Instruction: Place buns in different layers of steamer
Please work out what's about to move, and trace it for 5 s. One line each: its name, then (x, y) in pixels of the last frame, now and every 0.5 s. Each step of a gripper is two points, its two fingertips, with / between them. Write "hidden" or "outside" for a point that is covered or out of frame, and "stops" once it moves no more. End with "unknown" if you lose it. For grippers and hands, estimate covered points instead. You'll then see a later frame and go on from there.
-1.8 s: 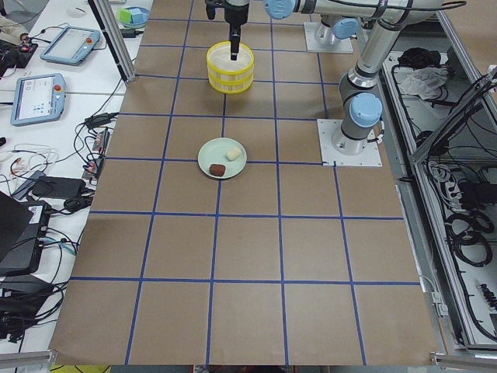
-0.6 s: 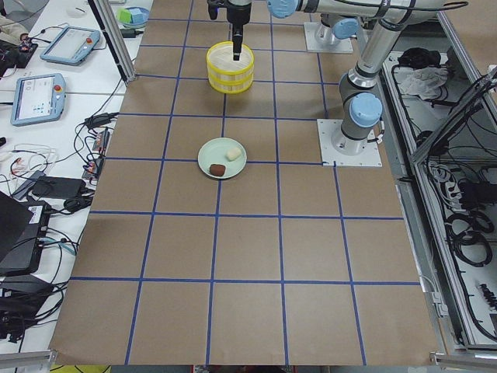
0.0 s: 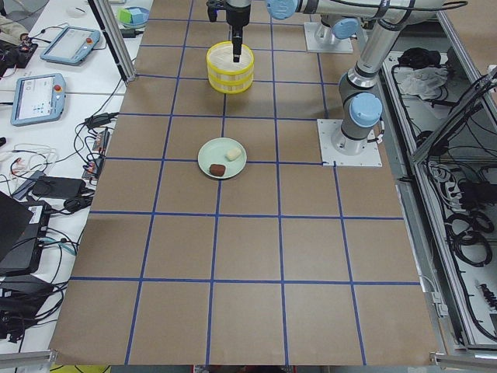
white bun: (233, 154) (233, 154) (233, 154) (233, 154) (233, 154) (233, 154) (232, 153) (223, 143) (212, 125) (215, 99) (219, 74)
yellow steamer layer: (230, 61) (230, 61) (230, 61) (230, 61) (230, 61) (231, 61) (231, 54) (238, 31) (247, 5) (250, 4) (254, 2)
robot's left gripper: (236, 64)/(235, 49) (232, 89)/(232, 73) (229, 119)/(228, 102) (230, 143)/(229, 125) (232, 155)/(230, 138) (232, 159)/(230, 143) (232, 155)/(232, 151) (223, 150)/(223, 149) (209, 123)/(209, 122) (209, 89)/(209, 88) (217, 69)/(217, 68)
robot's right gripper: outside outside outside (228, 32)/(228, 21) (231, 50)/(231, 40) (232, 49)/(231, 45) (232, 44)/(232, 42) (236, 16)/(236, 15) outside outside outside

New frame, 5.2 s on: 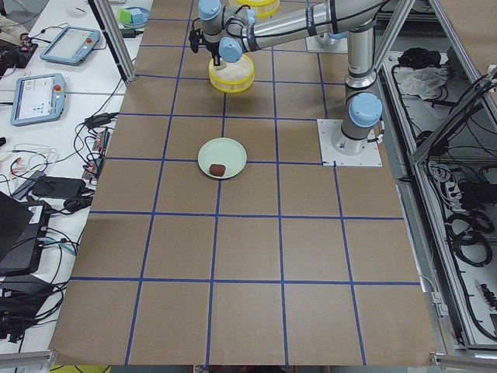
white bun: (220, 65) (223, 67) (226, 69) (226, 73) (226, 75) hidden hidden hidden hidden hidden hidden
yellow steamer layer: (255, 2) (255, 1) (253, 2) (249, 5) (241, 20) (230, 47) (229, 52) (229, 57) stops
robot's left gripper: (218, 64)/(218, 63) (224, 62)/(224, 60) (226, 67)/(226, 54) (218, 74)/(217, 58) (209, 96)/(210, 80) (211, 132)/(215, 114) (218, 156)/(223, 139) (218, 166)/(222, 150) (215, 173)/(220, 156) (215, 175)/(219, 159) (217, 171)/(218, 165)
robot's right gripper: outside outside outside outside (232, 17)/(232, 16) (230, 36)/(230, 35) (228, 41)/(228, 40) (228, 45)/(228, 44) stops

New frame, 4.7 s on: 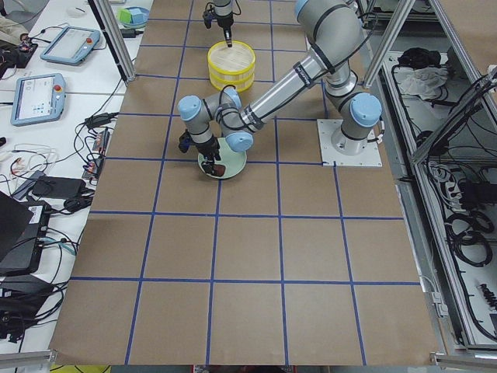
brown bun: (217, 169) (213, 158) (209, 146) (207, 126) (207, 98) (209, 84) (215, 66) (223, 45) (218, 55) (217, 59) (218, 59)
robot's left gripper: (216, 174)/(219, 162) (215, 167)/(216, 165) (207, 152)/(208, 149) (205, 125)/(205, 123) (206, 102)/(206, 100) (209, 85)/(209, 83) (216, 64)/(215, 62) (222, 48)/(222, 46) (224, 49)/(223, 40) (224, 52)/(222, 33) (213, 59)/(214, 41)
robot's right gripper: (230, 48)/(230, 47) (229, 47)/(229, 46) (229, 47)/(228, 46) (229, 47)/(228, 46) (229, 47)/(229, 46) (229, 48)/(229, 44) (229, 26)/(227, 14) outside outside stops

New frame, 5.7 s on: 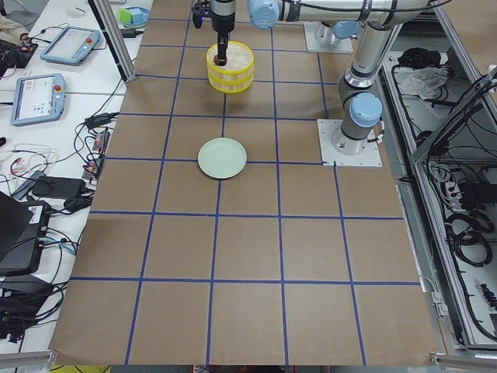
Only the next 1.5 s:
robot's left gripper: (222, 65)/(223, 48) (226, 71)/(228, 55) (228, 70)/(228, 55) (230, 73)/(230, 58)

